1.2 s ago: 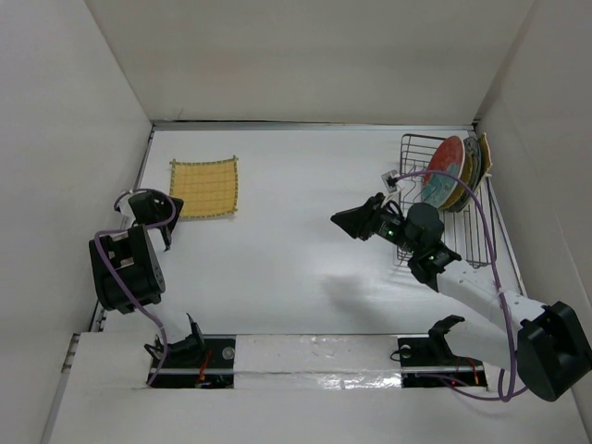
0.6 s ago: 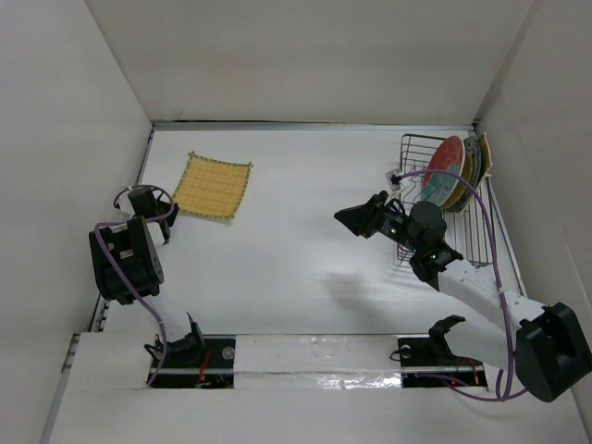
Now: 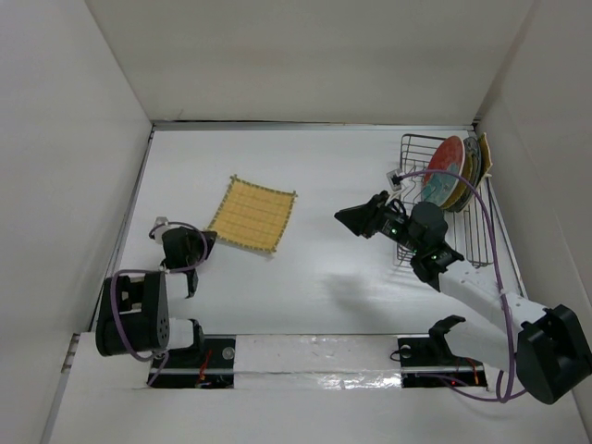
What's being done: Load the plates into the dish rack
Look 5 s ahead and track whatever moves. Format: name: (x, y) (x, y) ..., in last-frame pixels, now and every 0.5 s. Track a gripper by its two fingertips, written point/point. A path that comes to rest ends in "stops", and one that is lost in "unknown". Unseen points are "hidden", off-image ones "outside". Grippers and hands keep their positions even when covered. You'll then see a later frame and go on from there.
square yellow bamboo plate: (253, 215) (281, 227) (289, 234) (293, 236) (295, 231) (293, 214) (287, 207) (288, 213) (293, 210) (304, 205) (363, 163)
robot's left gripper: (212, 234)/(213, 231) (241, 243)/(243, 241) (248, 251)/(249, 248) (251, 250)/(255, 242) (257, 243)/(258, 241) (257, 241)/(258, 238) (241, 216)/(242, 214) (244, 222)/(246, 220) (251, 223)/(253, 222) (250, 212)/(257, 210) (240, 205)/(253, 205)
robot's right gripper: (335, 213)/(338, 211) (337, 212)/(341, 210) (338, 212)/(342, 210) (341, 211)/(345, 209) (340, 212)/(345, 210) (332, 215)/(345, 209) (327, 210)/(346, 205) (317, 211)/(336, 209) (307, 213)/(320, 211) (315, 202)/(321, 200) (372, 160)/(383, 161)

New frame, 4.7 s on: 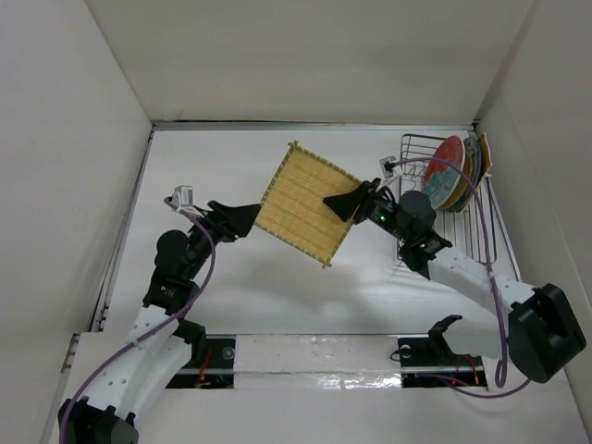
square yellow bamboo plate: (310, 203) (388, 143) (444, 138) (439, 145) (434, 152) (431, 160) (431, 165) stops
robot's left gripper: (242, 207)/(258, 205) (250, 211)/(256, 211) (258, 216)/(260, 217) (265, 224)/(267, 224) (263, 223)/(265, 224) (263, 224)/(265, 224) (262, 223)/(264, 224) (262, 223)/(264, 223) (257, 221)/(265, 222) (250, 213)/(262, 215) unknown
robot's right gripper: (325, 195)/(333, 193) (405, 142)/(418, 145) (456, 134)/(471, 140) (461, 132)/(476, 137) (446, 147)/(460, 150) (434, 161)/(447, 165) (426, 170)/(444, 177) (416, 163)/(446, 177) (418, 159)/(446, 170) (348, 208)/(351, 206) unknown

